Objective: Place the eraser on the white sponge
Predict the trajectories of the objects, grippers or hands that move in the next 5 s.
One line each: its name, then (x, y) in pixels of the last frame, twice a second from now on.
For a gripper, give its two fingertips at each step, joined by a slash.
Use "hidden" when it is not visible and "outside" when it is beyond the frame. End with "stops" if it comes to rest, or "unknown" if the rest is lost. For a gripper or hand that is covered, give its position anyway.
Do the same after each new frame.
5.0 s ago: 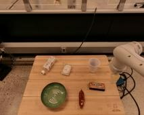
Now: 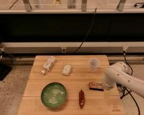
orange and black eraser: (97, 86) (97, 86) (97, 86) (97, 86) (97, 86) (97, 86) (97, 86) (97, 86) (97, 87) (97, 88) (96, 92)
robot's right gripper: (106, 98)/(100, 82) (105, 98)/(100, 82) (105, 98)/(100, 82) (105, 97)/(101, 82) (105, 97)/(101, 83) (105, 98)/(102, 83) (105, 98)/(102, 84) (106, 98)/(102, 84) (105, 96)/(103, 86) (105, 94)/(104, 86) (106, 95)/(104, 86)

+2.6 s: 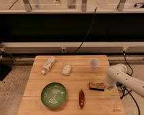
orange and black eraser: (97, 86) (97, 86) (97, 86) (97, 87) (96, 89) (96, 92) (96, 92) (96, 92) (96, 92) (96, 91) (94, 90)
robot's right gripper: (105, 98)/(102, 83) (106, 98)/(102, 84) (106, 98)/(102, 84) (105, 96)/(103, 86) (105, 95)/(104, 88) (107, 95)/(104, 85) (108, 97)/(104, 82) (106, 98)/(100, 83) (101, 98)/(92, 84) (99, 98)/(89, 85) (96, 93)/(91, 87)

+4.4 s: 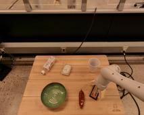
orange and black eraser: (96, 92) (94, 90) (94, 89) (92, 89) (84, 85) (77, 79) (71, 74) (68, 72) (67, 70) (66, 69) (66, 69)
robot's right gripper: (100, 98)/(89, 85) (97, 94)/(90, 87) (94, 91)/(93, 90) (92, 91)/(91, 90) (84, 86)/(83, 86) (76, 80)/(76, 80) (71, 75)/(70, 75) (68, 73)/(67, 73) (66, 71)/(66, 70) (66, 70)/(64, 69) (69, 73)/(62, 66)

